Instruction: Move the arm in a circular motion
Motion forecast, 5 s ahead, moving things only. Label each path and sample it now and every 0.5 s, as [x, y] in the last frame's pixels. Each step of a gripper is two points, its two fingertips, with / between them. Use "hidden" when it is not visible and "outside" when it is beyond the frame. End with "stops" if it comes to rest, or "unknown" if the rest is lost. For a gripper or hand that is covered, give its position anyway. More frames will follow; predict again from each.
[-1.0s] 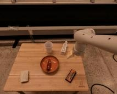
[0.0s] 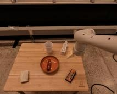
robot's right gripper: [68, 58]/[82, 58] [68, 58]/[82, 58] [63, 55]/[77, 55] [54, 51]/[67, 50] [47, 49]/[60, 46] [40, 49]/[52, 44] [33, 54]/[46, 48] [30, 59]/[43, 51] [30, 61]/[43, 53] [31, 63]/[44, 55] [32, 66]/[46, 58]

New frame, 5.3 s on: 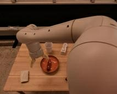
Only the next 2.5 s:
robot's right gripper: [33, 67]/[47, 59] [33, 69]/[47, 61] [35, 69]/[50, 63] [40, 69]/[56, 63] [44, 67]/[60, 63] [47, 64]/[62, 61]

